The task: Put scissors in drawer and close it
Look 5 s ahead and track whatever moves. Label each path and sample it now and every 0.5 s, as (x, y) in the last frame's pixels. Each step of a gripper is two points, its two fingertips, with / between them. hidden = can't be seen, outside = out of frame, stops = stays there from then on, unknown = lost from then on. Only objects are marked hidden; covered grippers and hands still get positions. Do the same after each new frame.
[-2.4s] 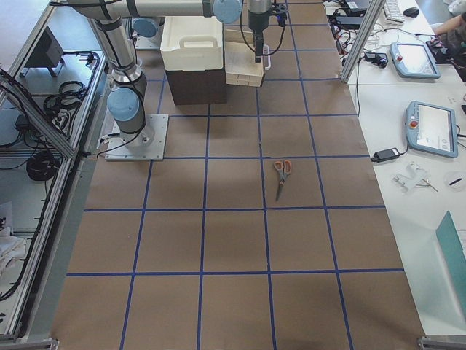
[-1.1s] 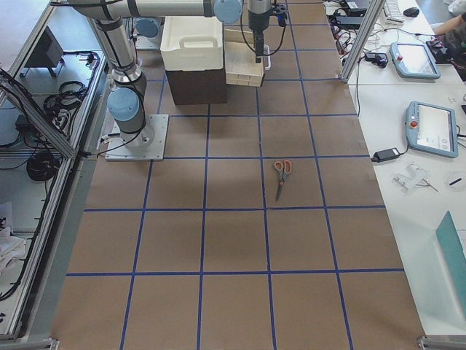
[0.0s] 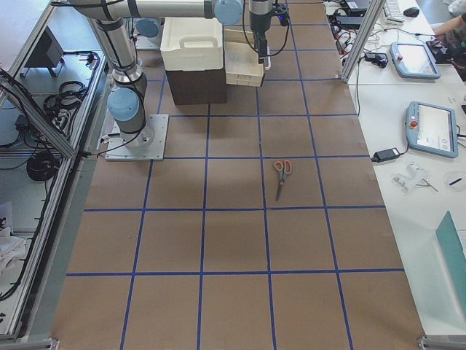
robot's right gripper: (257, 49)/(261, 63) (262, 68)/(275, 80) (269, 96)/(287, 106) (275, 128)/(297, 133) (277, 155)/(298, 155) (274, 171)/(294, 170) (271, 176)/(291, 175) (270, 177)/(289, 177) (272, 178)/(287, 178) (279, 181)/(286, 180) (283, 176)/(290, 176)

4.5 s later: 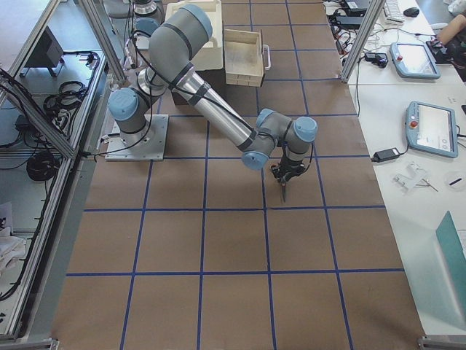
orange-handled scissors: (283, 179) (286, 169) (289, 160) (289, 144) (281, 110) (273, 77) (262, 58) (250, 51) (246, 51) (245, 56) (245, 58)
robot's right gripper: (279, 181)/(286, 180) (282, 177)/(290, 176) (286, 170)/(294, 169) (286, 144)/(294, 144) (282, 100)/(290, 100) (271, 75)/(279, 74) (255, 54)/(263, 54) (246, 52)/(253, 52) (242, 52)/(249, 52) (240, 50)/(252, 51) (245, 43)/(261, 48)

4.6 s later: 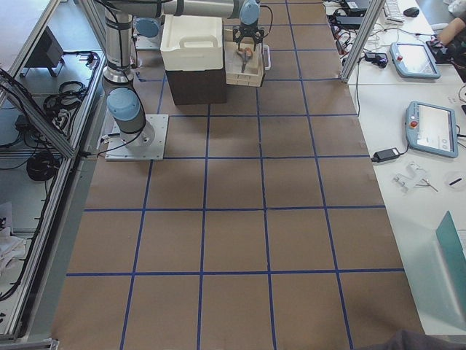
robot's left gripper: outside outside outside outside outside outside outside outside/(262, 8) (272, 14)/(272, 24) (277, 35)/(279, 45) (281, 50)/(282, 60)
robot's right gripper: (239, 49)/(254, 50) (247, 42)/(262, 48) (250, 39)/(264, 48) (252, 38)/(263, 49) (252, 39)/(262, 50) (252, 38)/(262, 48) (253, 37)/(263, 47) (255, 43)/(263, 54) (262, 56)/(266, 70) (262, 60)/(264, 75) (257, 52)/(260, 66)

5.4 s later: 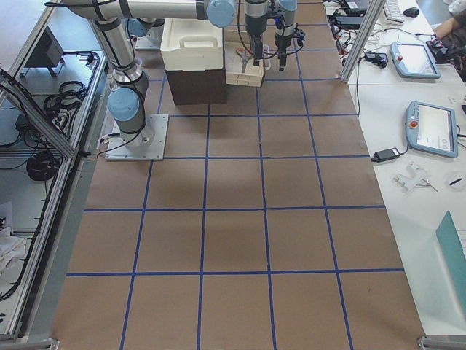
orange-handled scissors: (245, 58) (245, 58) (244, 57) (242, 57) (240, 57) (236, 56) (232, 56) hidden hidden hidden hidden
wooden drawer with white handle: (245, 58) (245, 58) (244, 57) (243, 57) (240, 57) (236, 56) (232, 56) (226, 56) (219, 56) (210, 55) (208, 55)
robot's left gripper: (281, 57)/(283, 68) (278, 64)/(279, 75) (272, 65)/(273, 77) (268, 64)/(269, 76) (266, 60)/(267, 72) (261, 56)/(263, 68) (258, 54)/(260, 66) (251, 51)/(252, 64) (242, 49)/(242, 62) (233, 49)/(232, 62) (241, 47)/(241, 59)

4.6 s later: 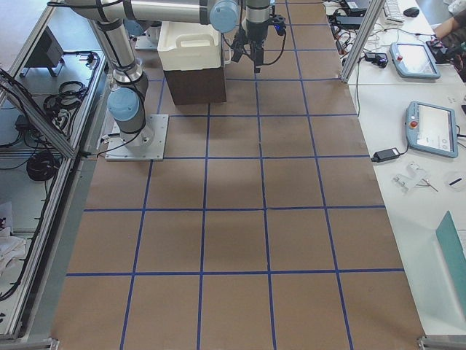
robot's left gripper: (233, 49)/(232, 62) (246, 45)/(247, 57) (258, 27)/(258, 38) (253, 16)/(253, 27) (249, 6)/(249, 16) outside/(238, 1) outside outside stops

